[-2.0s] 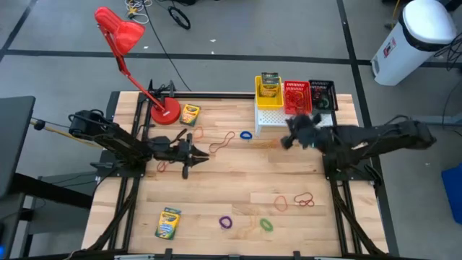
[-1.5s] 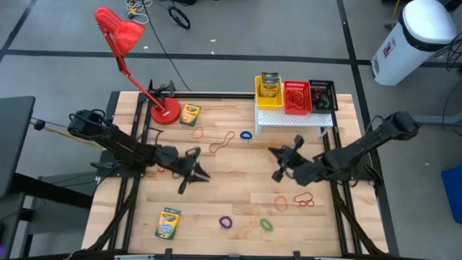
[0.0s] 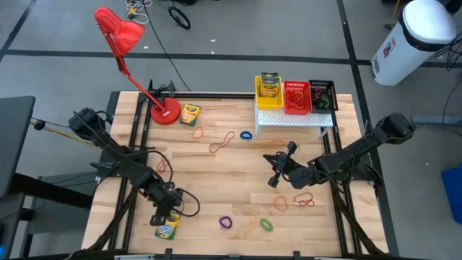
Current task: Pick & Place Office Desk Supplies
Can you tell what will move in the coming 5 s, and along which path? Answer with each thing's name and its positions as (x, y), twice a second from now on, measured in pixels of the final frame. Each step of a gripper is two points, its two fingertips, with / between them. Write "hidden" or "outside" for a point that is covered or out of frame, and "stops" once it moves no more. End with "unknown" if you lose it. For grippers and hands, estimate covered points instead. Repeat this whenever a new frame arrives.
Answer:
yellow crayon box: (168, 223) (167, 224) (174, 223) (217, 174) (238, 153) (241, 156) (243, 152) (245, 149) (246, 148) (246, 148) (245, 154)
blue hair tie: (246, 135) (246, 135) (246, 135) (246, 135) (246, 135) (246, 135) (247, 129) (248, 123) stops
robot's left gripper: (171, 211)/(170, 217) (168, 212)/(167, 217) (175, 213)/(174, 214) (214, 169)/(214, 169) (234, 150)/(234, 150) (239, 153)/(239, 154) (242, 156)/(241, 160) (234, 160)/(234, 166) (243, 145)/(242, 151) (245, 135)/(245, 141) (242, 139)/(242, 144)

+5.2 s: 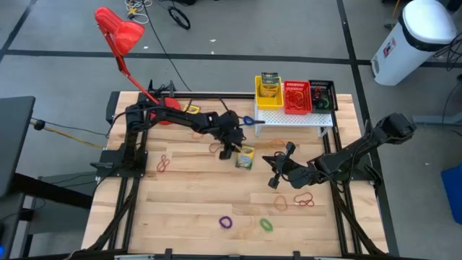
yellow crayon box: (245, 157) (245, 158) (246, 160) (247, 159) (247, 157) (246, 160) (246, 160) (246, 160) (245, 164) (263, 116) (268, 97)
robot's left gripper: (241, 147)/(240, 152) (245, 142)/(244, 149) (243, 149)/(243, 151) (244, 151)/(244, 151) (244, 154)/(244, 154) (244, 158)/(244, 158) (244, 157)/(244, 157) (243, 155)/(242, 157) (225, 159)/(225, 167) (210, 164)/(209, 172) (209, 163)/(208, 171)
robot's right gripper: (263, 157)/(263, 157) (263, 157)/(263, 157) (263, 157)/(263, 157) (262, 160)/(262, 159) (259, 164)/(261, 160) (252, 163)/(257, 152) (247, 163)/(251, 153) (248, 162)/(250, 157) (248, 165)/(249, 160) (267, 123)/(268, 117) (273, 92)/(274, 87)

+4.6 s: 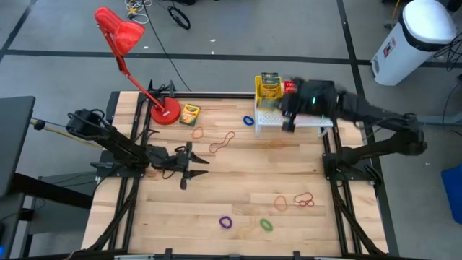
yellow crayon box: (268, 103) (267, 95) (267, 87) stops
robot's left gripper: (209, 163)/(208, 171) (209, 163)/(208, 171) (209, 163)/(208, 171) (209, 164)/(208, 172) (209, 165)/(208, 172) (209, 165)/(208, 173) (209, 165)/(208, 173) (209, 166)/(208, 174) (209, 166)/(208, 174) (209, 160)/(209, 167) (208, 154)/(208, 156)
robot's right gripper: (271, 108)/(272, 102) (271, 93)/(272, 87) (269, 92)/(270, 87) (272, 92)/(273, 87) (270, 91)/(271, 86) (270, 92)/(273, 82) (271, 89)/(275, 78) (279, 85)/(283, 79) (277, 87)/(279, 83) (273, 84)/(273, 84) (275, 84)/(275, 84)

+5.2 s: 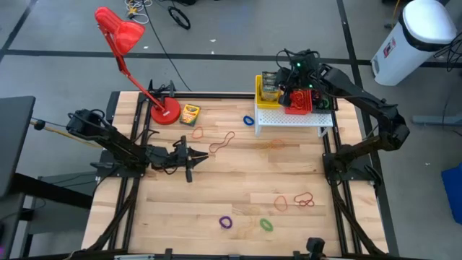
robot's right gripper: (275, 84)/(275, 84) (274, 81)/(276, 76) (266, 107)/(267, 104) (264, 162)/(264, 162) (276, 199)/(278, 194) (280, 200)/(281, 195) (273, 179)/(273, 178) (295, 105)/(295, 105) (301, 92)/(301, 92) (296, 89)/(303, 86) (269, 120)/(269, 120)

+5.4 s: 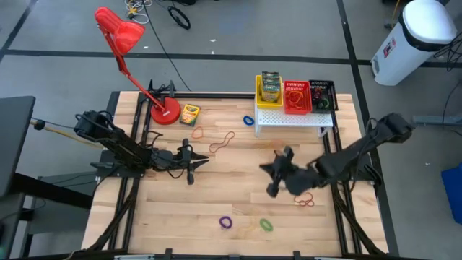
green hair tie: (266, 225) (266, 225) hidden hidden hidden hidden hidden hidden hidden (318, 93) (318, 93)
robot's right gripper: (260, 165)/(260, 165) (261, 209)/(262, 206) (263, 223)/(266, 217) (264, 224)/(266, 220) (267, 200)/(268, 199) (301, 119)/(302, 118) (326, 87)/(326, 87) (322, 90)/(326, 88) (325, 92)/(329, 90) (288, 119)/(288, 118) (268, 153)/(268, 153)

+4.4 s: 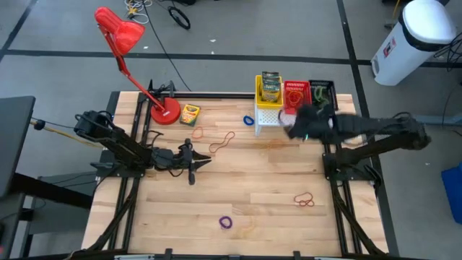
robot's left gripper: (211, 158)/(211, 160) (210, 161)/(210, 161) (200, 149)/(201, 152) (196, 136)/(198, 141) (201, 141)/(201, 141) (216, 147)/(216, 149) (204, 136)/(205, 141) (204, 139)/(204, 140) (209, 140)/(209, 140) (205, 135)/(206, 139) (208, 134)/(208, 135)
robot's right gripper: (298, 109)/(298, 109) (268, 148)/(268, 147) (270, 159)/(270, 159) (270, 159)/(271, 159) (270, 159)/(271, 159) (268, 163)/(268, 163) (268, 160)/(268, 160) stops

